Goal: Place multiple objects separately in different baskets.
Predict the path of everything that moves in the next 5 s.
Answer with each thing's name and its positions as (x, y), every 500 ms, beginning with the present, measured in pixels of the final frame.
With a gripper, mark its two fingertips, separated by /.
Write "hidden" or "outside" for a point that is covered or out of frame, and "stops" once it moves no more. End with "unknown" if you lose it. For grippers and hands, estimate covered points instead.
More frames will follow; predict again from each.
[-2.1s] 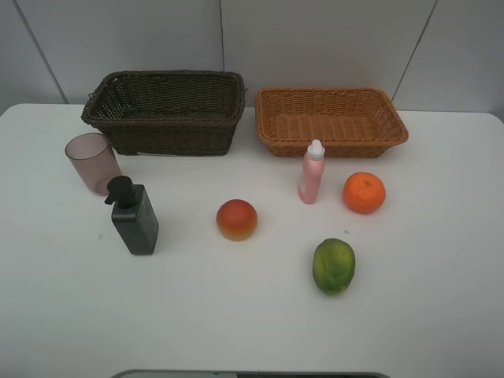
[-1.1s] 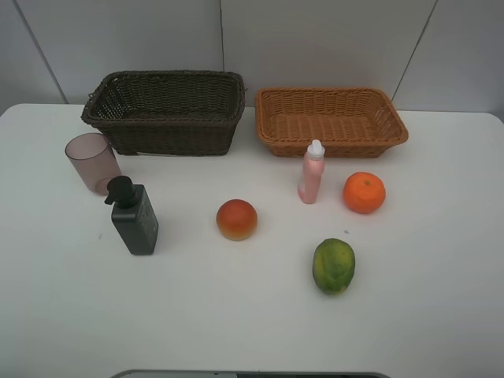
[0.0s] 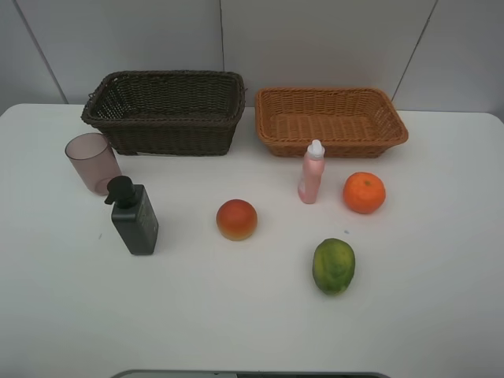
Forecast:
orange: (364, 192) (364, 192) (364, 192) (364, 192) (364, 192) (364, 192) (364, 192) (366, 193) (367, 194) (368, 194) (377, 179)
black robot gripper: outside outside outside (386, 176)/(448, 181) (372, 178)/(430, 182) (358, 180)/(412, 184) (344, 182)/(395, 185) (344, 189)/(392, 190) (344, 197)/(390, 196) (344, 198)/(390, 197) (351, 187)/(399, 181)

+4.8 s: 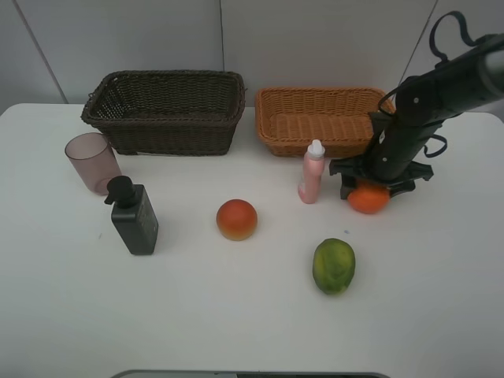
orange: (368, 194) (386, 164) (376, 116) (354, 99) (342, 107) (339, 114) stops
black robot gripper: (344, 198)/(390, 197) (359, 175)/(408, 164) (349, 127)/(397, 115) (331, 108)/(374, 97) (320, 114)/(359, 104) (316, 118)/(356, 109) (314, 111)/(359, 102) (318, 102)/(370, 91) (331, 150)/(392, 138) (322, 225)/(389, 214) (311, 246)/(377, 242)

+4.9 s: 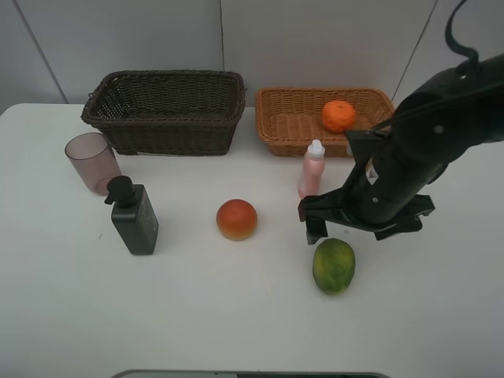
green mango: (334, 266) (334, 266) (334, 266) (340, 267) (340, 267) (339, 266) (352, 208) (355, 135) (321, 86) (308, 92) (301, 106)
black robot gripper: (312, 243)/(378, 239) (307, 255)/(372, 251) (305, 265)/(369, 261) (315, 268)/(363, 263) (315, 267)/(362, 263) (314, 266)/(361, 261) (326, 210)/(375, 201) (330, 139)/(378, 127) (298, 91)/(340, 81) (288, 94)/(325, 87) (282, 106)/(317, 100)

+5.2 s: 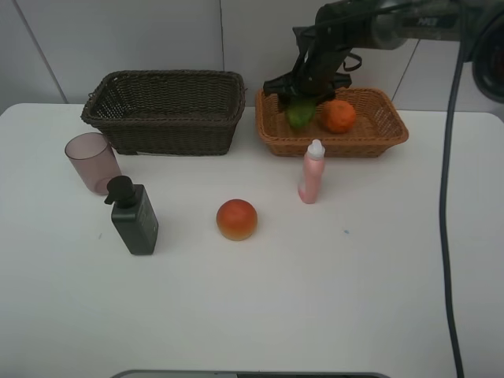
pink bottle with white cap: (312, 172) (312, 172) (312, 172) (312, 172) (312, 172) (312, 172) (312, 172) (313, 173) (319, 173) (318, 166) (302, 123)
black robot gripper: (281, 111)/(316, 106) (276, 108)/(319, 104) (281, 84)/(332, 78) (293, 111)/(351, 108) (288, 136)/(345, 133) (285, 160)/(340, 156) (288, 175)/(337, 169) (300, 173)/(331, 168) (309, 172)/(331, 166) (308, 165)/(330, 158) (290, 121)/(315, 112)

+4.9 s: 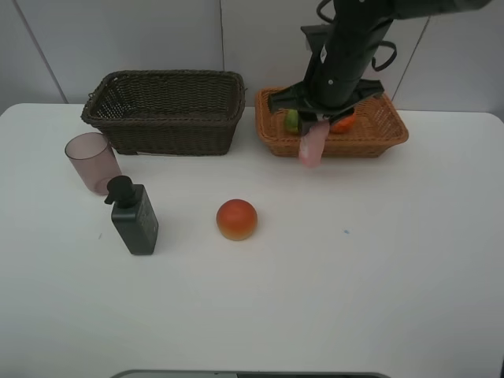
pink bottle with white cap: (315, 136) (237, 57) (218, 72) (200, 87) (198, 100) (203, 110) (208, 120) stops
black robot gripper: (303, 135)/(328, 126) (224, 52)/(253, 43) (207, 70)/(232, 64) (191, 87)/(212, 84) (189, 88)/(217, 83) (193, 70)/(236, 62) (200, 59)/(256, 47) (235, 120)/(289, 98) (241, 172)/(286, 141) (231, 214)/(265, 177) (225, 239)/(254, 202)

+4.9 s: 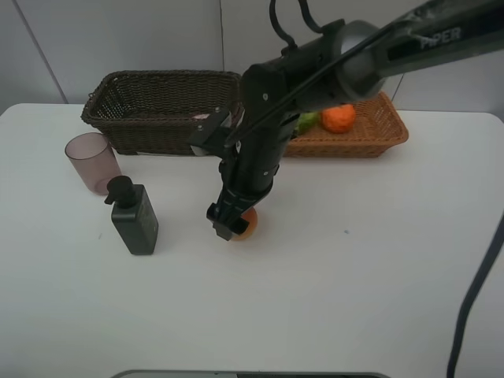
red-yellow peach: (236, 220) (237, 218) (239, 217) (236, 216) (237, 216) (236, 199) (270, 163) (310, 125) (358, 106) (368, 108) (367, 119)
black robot gripper: (224, 239)/(254, 201) (225, 241)/(253, 204) (225, 243)/(251, 207) (225, 243)/(249, 207) (225, 243)/(249, 207) (225, 227)/(250, 191) (258, 185)/(287, 155) (296, 142)/(331, 119) (341, 119)/(376, 109) (351, 116)/(385, 114) (345, 123)/(383, 123)

